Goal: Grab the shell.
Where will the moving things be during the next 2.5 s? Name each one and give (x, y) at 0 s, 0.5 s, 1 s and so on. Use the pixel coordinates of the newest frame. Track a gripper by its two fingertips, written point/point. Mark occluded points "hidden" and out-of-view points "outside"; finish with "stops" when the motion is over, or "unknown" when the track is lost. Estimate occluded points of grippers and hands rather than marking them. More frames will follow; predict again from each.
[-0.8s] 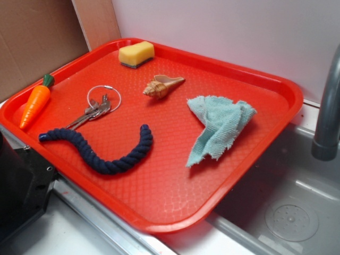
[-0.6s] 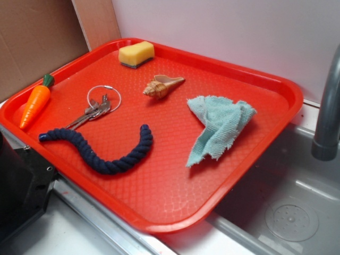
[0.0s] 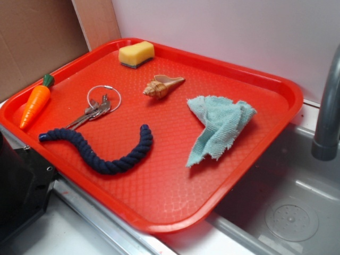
robot's right gripper: outside (47, 3)/(83, 5) (105, 32)/(141, 32) (130, 65)/(163, 69) (146, 91)/(172, 97) (148, 93)/(169, 97)

